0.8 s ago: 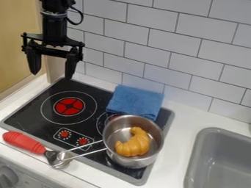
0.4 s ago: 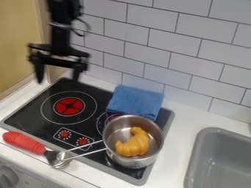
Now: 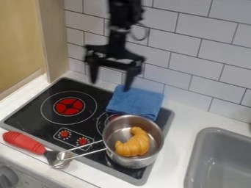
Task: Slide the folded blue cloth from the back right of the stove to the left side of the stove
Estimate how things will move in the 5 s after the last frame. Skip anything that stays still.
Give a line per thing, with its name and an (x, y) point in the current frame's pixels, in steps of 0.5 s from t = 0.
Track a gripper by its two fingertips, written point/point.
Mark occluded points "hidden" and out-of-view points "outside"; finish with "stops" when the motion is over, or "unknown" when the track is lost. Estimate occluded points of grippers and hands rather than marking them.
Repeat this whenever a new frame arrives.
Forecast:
folded blue cloth: (136, 102) (135, 102) (134, 101) (133, 101) (113, 97) (90, 96) (72, 100) (53, 105) (38, 111) (35, 112) (35, 112)
black robot gripper: (93, 84)/(125, 91) (105, 90)/(135, 99) (116, 97)/(145, 106) (127, 104)/(155, 113) (110, 101)/(137, 110) (86, 99)/(112, 107) (64, 103)/(90, 111) (43, 109)/(70, 117) (27, 110)/(56, 119) (22, 95)/(52, 104) (51, 93)/(88, 103)

